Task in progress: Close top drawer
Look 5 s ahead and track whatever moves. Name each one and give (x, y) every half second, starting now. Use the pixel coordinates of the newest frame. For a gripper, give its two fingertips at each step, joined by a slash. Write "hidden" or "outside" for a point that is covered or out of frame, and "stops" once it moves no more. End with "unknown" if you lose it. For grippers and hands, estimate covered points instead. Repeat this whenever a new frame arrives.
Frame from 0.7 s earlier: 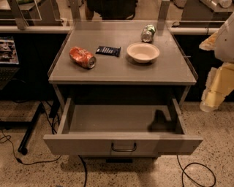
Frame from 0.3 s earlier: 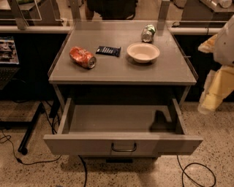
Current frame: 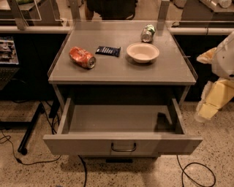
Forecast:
gray drawer with metal handle: (123, 127) (123, 127) (123, 127) (123, 127) (123, 127) (123, 127) (123, 127) (123, 125) (123, 124) (123, 122) (123, 120)
robot gripper with yellow fingers: (198, 59)/(200, 119) (196, 84)/(191, 136) (191, 98)/(186, 133) (186, 107)/(183, 123) (184, 113)/(184, 116) (183, 120)/(184, 122) (183, 132)/(184, 135) (180, 138)/(181, 140) (178, 143)/(179, 146) (175, 147)/(176, 150) (172, 148)/(173, 150)

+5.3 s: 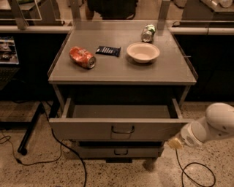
gray drawer with metal handle: (122, 117) (122, 113) (122, 111) (122, 109) (122, 107) (122, 105) stops
robot gripper with yellow fingers: (168, 142)/(169, 145) (165, 137)/(166, 139) (164, 131)/(165, 134) (164, 122)/(165, 124) (164, 115)/(165, 118) (164, 109)/(165, 112) (165, 109)/(166, 111) (170, 134)/(171, 136) (171, 142)/(172, 145) (172, 141)/(171, 146) (176, 138)/(168, 150)

